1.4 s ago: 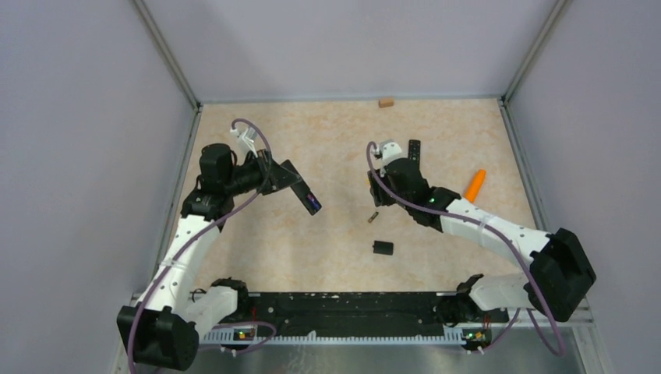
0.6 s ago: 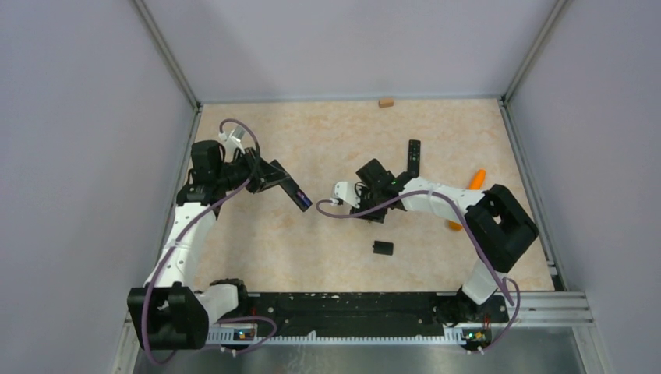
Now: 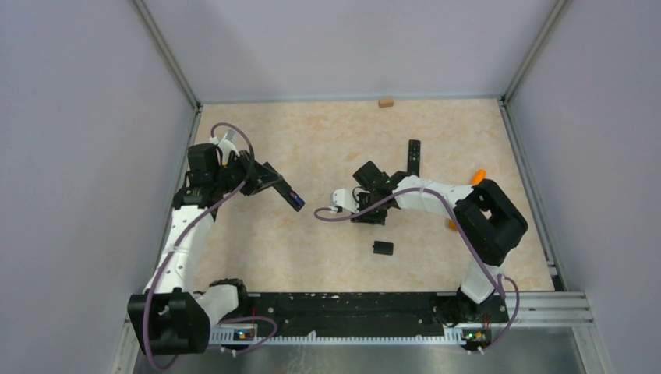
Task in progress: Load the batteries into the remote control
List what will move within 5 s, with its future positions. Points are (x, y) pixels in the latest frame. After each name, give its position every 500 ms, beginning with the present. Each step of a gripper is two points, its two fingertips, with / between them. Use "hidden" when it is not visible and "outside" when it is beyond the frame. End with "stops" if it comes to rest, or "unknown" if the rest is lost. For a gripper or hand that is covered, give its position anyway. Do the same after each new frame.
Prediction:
black remote control: (284, 187) (291, 185) (298, 183) (311, 181) (313, 178) (313, 177) (313, 175) (313, 174) (311, 170) stops
small battery: hidden hidden (345, 170) (333, 181) (325, 188) (324, 189) (324, 189) (324, 189) (324, 186) (323, 182) hidden
robot's left gripper: (279, 178)/(281, 176) (276, 179)/(278, 177) (282, 172)/(283, 171) (311, 170)/(312, 170) (312, 166)/(313, 166) (312, 166)/(313, 165) (312, 165)/(313, 164) (312, 164)/(312, 163) (310, 159)/(311, 158) stops
robot's right gripper: (370, 223)/(370, 213) (367, 216)/(367, 216) (351, 194)/(352, 194) (328, 181)/(328, 180) (322, 187)/(323, 186) (321, 187)/(322, 187) (321, 191)/(323, 188) (320, 196)/(334, 178) (322, 175)/(343, 175) (318, 173)/(335, 182) (314, 174)/(325, 182)

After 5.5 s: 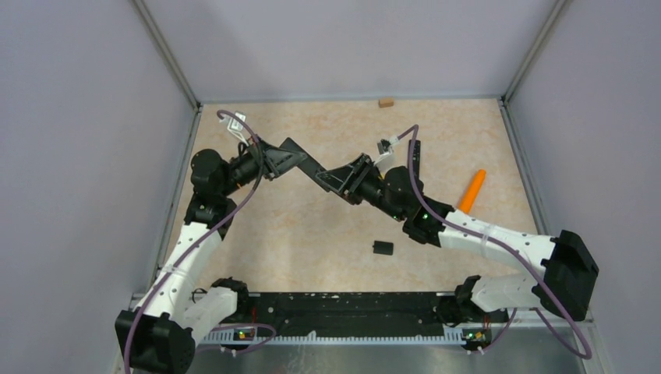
black remote control: (308, 165) (309, 167) (310, 169) (305, 173) (289, 178) (281, 181) (281, 181) (283, 182) stops
small battery: hidden hidden (323, 184) (318, 186) (301, 190) (293, 192) (294, 192) (296, 194) stops
robot's left gripper: (306, 155)/(307, 154) (308, 158)/(309, 158) (309, 159)/(309, 158) (301, 160)/(302, 159) (283, 170)/(285, 169) (277, 172)/(279, 171) (278, 173)/(280, 172) (280, 174)/(282, 173) stops
robot's right gripper: (317, 176)/(322, 180) (317, 174)/(325, 181) (326, 182)/(328, 182) (331, 185)/(344, 182) (363, 215)/(383, 198) (378, 242)/(388, 218) (384, 251)/(391, 228) (385, 256)/(390, 237) (384, 247)/(386, 239) (372, 236)/(376, 227) (373, 244)/(384, 226)

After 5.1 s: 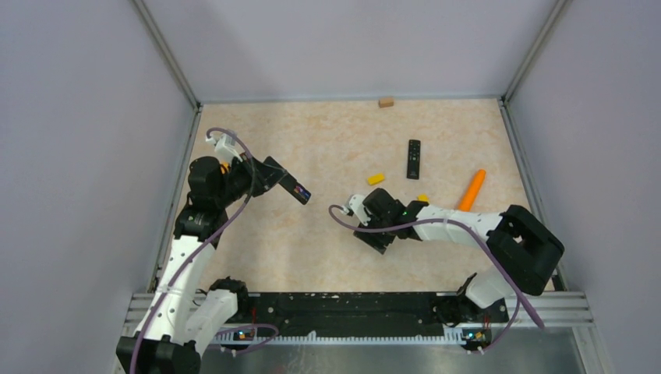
black remote control: (287, 181) (287, 181) (289, 181) (293, 181) (299, 183) (304, 185) stops
small battery: (301, 192) (301, 192) (302, 193) (305, 194) (311, 195) (317, 197) hidden hidden hidden hidden hidden
black battery cover: hidden hidden hidden hidden (342, 203) (332, 195) (327, 197) (324, 200) hidden hidden hidden
robot's left gripper: (283, 172)/(285, 171) (283, 172)/(285, 171) (285, 172)/(286, 171) (288, 173)/(289, 172) (297, 174)/(298, 173) (303, 176)/(304, 175) stops
robot's right gripper: (374, 245)/(383, 228) (374, 243)/(382, 229) (379, 242)/(384, 233) (370, 232)/(375, 224) (344, 210)/(350, 202) (333, 205)/(340, 198) (324, 211)/(331, 203) (325, 211)/(332, 203) (323, 212)/(330, 204) (318, 209)/(325, 201) (317, 208)/(324, 200)

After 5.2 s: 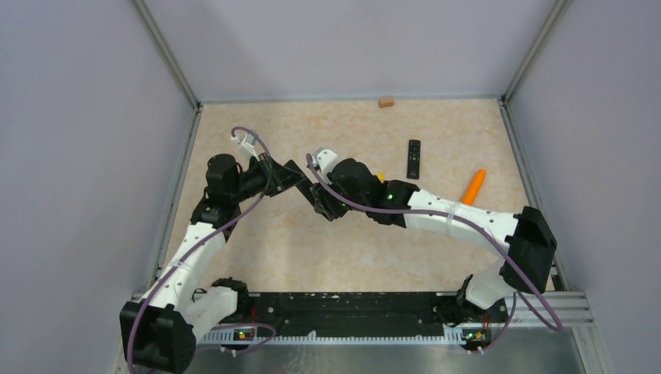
black remote control: (305, 185) (305, 186) (305, 187) (308, 189) (307, 180) (303, 170) (302, 169) (306, 184) (307, 190) (322, 181) (353, 168)
black battery cover: hidden hidden hidden (319, 205) (320, 196) (319, 187) (318, 186) (319, 203) (317, 211) (329, 202) (358, 189)
robot's left gripper: (305, 177)/(307, 176) (305, 178)/(307, 177) (306, 178)/(307, 177) (305, 180)/(306, 179) (306, 172)/(306, 171) (302, 158)/(301, 157) (299, 154)/(300, 153) (308, 172)/(309, 172) (310, 181)/(310, 181) (303, 179)/(312, 184) (274, 180)/(296, 177)
robot's right gripper: (316, 207)/(324, 200) (315, 207)/(323, 199) (315, 208)/(323, 200) (319, 216)/(339, 197) (324, 197)/(338, 196) (325, 184)/(326, 184) (320, 179)/(322, 180) (323, 192)/(334, 181) (311, 206)/(313, 200) (312, 196)/(313, 195) (378, 170)/(380, 170)

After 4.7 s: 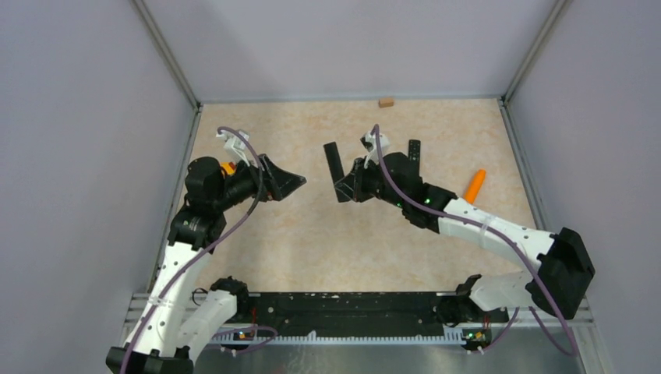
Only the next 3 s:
black remote control: (337, 173) hidden (393, 168) stops
black battery cover: (342, 192) hidden (396, 182) stops
robot's left gripper: (286, 178)/(304, 178) (272, 181)/(295, 178) (275, 180)/(297, 177) (275, 180)/(297, 177) (260, 175)/(286, 170) (229, 179)/(259, 173) (204, 183)/(236, 177)
robot's right gripper: (338, 183)/(339, 182) (393, 171)/(394, 170) (397, 175)/(398, 175) (387, 176)/(396, 174) (386, 172)/(416, 170) (483, 156)/(519, 170) (519, 157)/(552, 174)

